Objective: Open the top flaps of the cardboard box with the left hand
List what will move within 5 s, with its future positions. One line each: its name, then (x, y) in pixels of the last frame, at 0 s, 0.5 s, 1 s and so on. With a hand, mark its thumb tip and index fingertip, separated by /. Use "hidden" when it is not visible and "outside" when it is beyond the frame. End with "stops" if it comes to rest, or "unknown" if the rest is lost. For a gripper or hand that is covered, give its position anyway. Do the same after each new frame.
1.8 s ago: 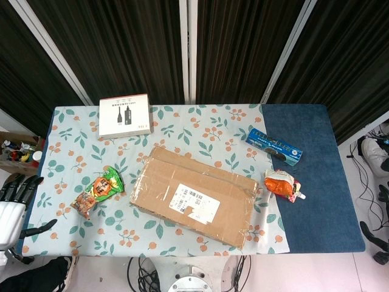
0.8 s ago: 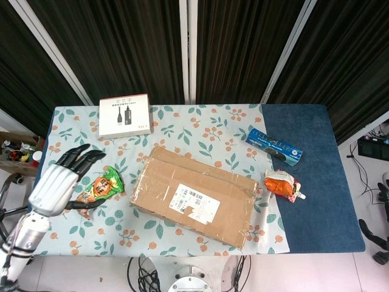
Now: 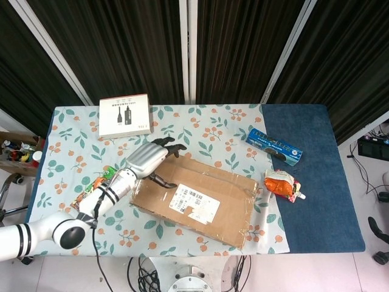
left hand: (176, 186)/(185, 148) (177, 190)/(185, 154) (171, 196)/(179, 154) (157, 206)/(166, 159) (129, 215)/(136, 163) (132, 212)/(146, 163) (166, 204)/(191, 165) (169, 207)/(195, 171) (175, 205)/(201, 168) (182, 197)/(208, 158) (194, 169)/(218, 127)
right hand: (370, 218)/(388, 183) (369, 218)/(388, 182) (367, 216)/(388, 181) (361, 215)/(382, 179) (353, 215)/(371, 178) (359, 215)/(377, 179) (376, 216)/(388, 182) (379, 216)/(388, 181) (381, 216)/(388, 182) (383, 217)/(388, 182) outside

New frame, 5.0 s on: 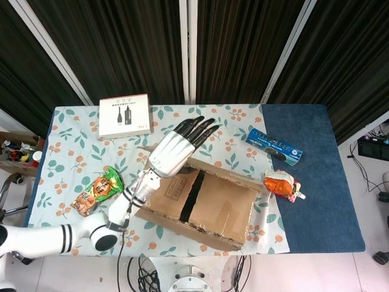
brown cardboard box: (194, 198) (199, 181) (193, 198) (193, 198) (193, 198) (192, 197) (188, 195) (185, 194) (182, 193) (178, 191) (180, 192)
left hand: (194, 169)/(218, 127) (227, 136)/(247, 102) (217, 150)/(237, 108) (199, 198)/(220, 158) (198, 200)/(218, 162) (192, 200)/(215, 164) (183, 204)/(212, 164) (175, 197)/(205, 156) (154, 174)/(181, 130) (119, 152)/(136, 105) (131, 153)/(145, 111)

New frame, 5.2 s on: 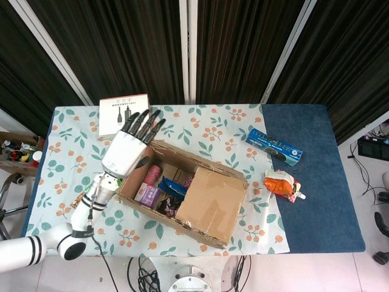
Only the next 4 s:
brown cardboard box: (182, 193) (182, 193) (182, 193) (190, 198) (190, 198) (190, 198) (194, 199) (203, 201) (194, 199)
left hand: (148, 158)/(165, 120) (167, 184)/(194, 151) (181, 194)/(207, 166) (197, 205)/(224, 174) (209, 200)/(237, 162) (229, 207)/(258, 159) (256, 220)/(287, 174) (266, 231)/(301, 186) (247, 213)/(278, 169)
right hand: (377, 214)/(388, 179) (387, 214)/(388, 179) (386, 214)/(388, 179) (388, 215)/(388, 180) (387, 214)/(388, 179) outside outside outside outside

